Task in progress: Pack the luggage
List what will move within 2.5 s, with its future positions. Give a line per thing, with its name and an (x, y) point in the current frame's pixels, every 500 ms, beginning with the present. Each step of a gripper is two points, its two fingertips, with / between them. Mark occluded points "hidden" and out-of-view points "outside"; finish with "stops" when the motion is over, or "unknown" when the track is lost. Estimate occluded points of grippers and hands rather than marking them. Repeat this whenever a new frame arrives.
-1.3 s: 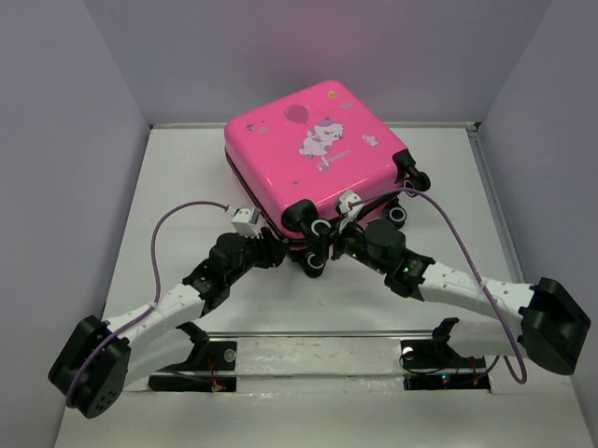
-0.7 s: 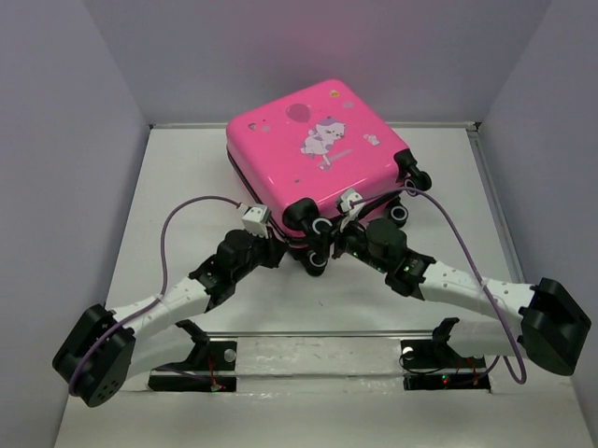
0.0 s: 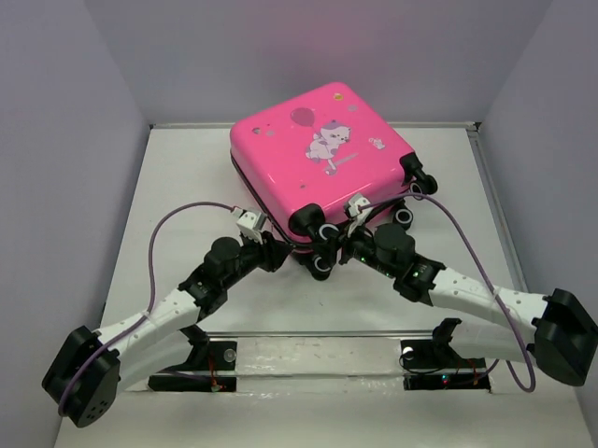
robot's left gripper: (285, 242)/(292, 245) (291, 246)/(303, 253) (299, 248)/(299, 248) (283, 238)/(283, 238) (264, 227)/(275, 226) (217, 207)/(245, 200)
robot's right gripper: (311, 239)/(325, 227) (315, 244)/(329, 231) (314, 245)/(328, 232) (315, 247)/(328, 234) (315, 250)/(328, 237) (269, 266)/(290, 241)

